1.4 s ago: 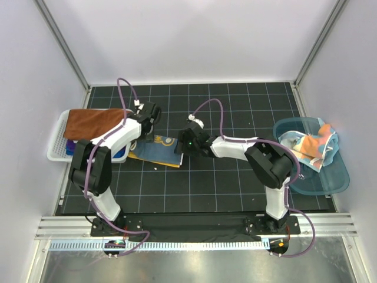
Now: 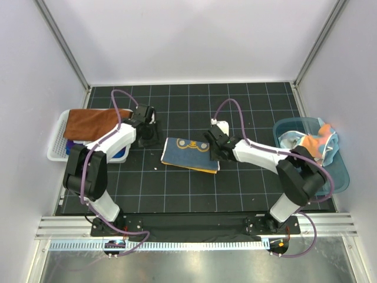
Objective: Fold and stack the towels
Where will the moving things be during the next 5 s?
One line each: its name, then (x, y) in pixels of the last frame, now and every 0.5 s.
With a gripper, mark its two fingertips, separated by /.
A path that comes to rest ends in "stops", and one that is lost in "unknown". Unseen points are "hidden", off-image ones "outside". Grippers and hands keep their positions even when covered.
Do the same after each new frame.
blue and yellow towel: (190, 155) (190, 155) (190, 155) (191, 155) (188, 154) (173, 150) (147, 137) (131, 126) (118, 119) (112, 118) (107, 119)
robot's left gripper: (151, 146)/(163, 144) (158, 153)/(169, 151) (162, 153)/(170, 151) (167, 151)/(172, 150) (171, 150)/(171, 150) (149, 143)/(149, 143) (127, 127)/(127, 127) (104, 118)/(104, 118) (87, 115)/(87, 115) (80, 114)/(80, 114) (76, 117)/(76, 117)
robot's right gripper: (214, 157)/(221, 156) (212, 153)/(217, 153) (213, 164)/(216, 164) (213, 163)/(216, 164) (214, 163)/(217, 164) (216, 158)/(220, 158) (215, 156)/(219, 156) (213, 156)/(216, 156) (211, 158)/(214, 158) stops

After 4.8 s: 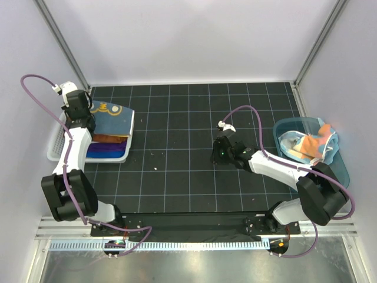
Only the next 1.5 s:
blue and yellow towel: (109, 118) (105, 120) (104, 123) (101, 124)
robot's left gripper: (78, 115)/(78, 115) (75, 118)/(76, 117) (71, 122)/(81, 116) (103, 113)/(114, 107)

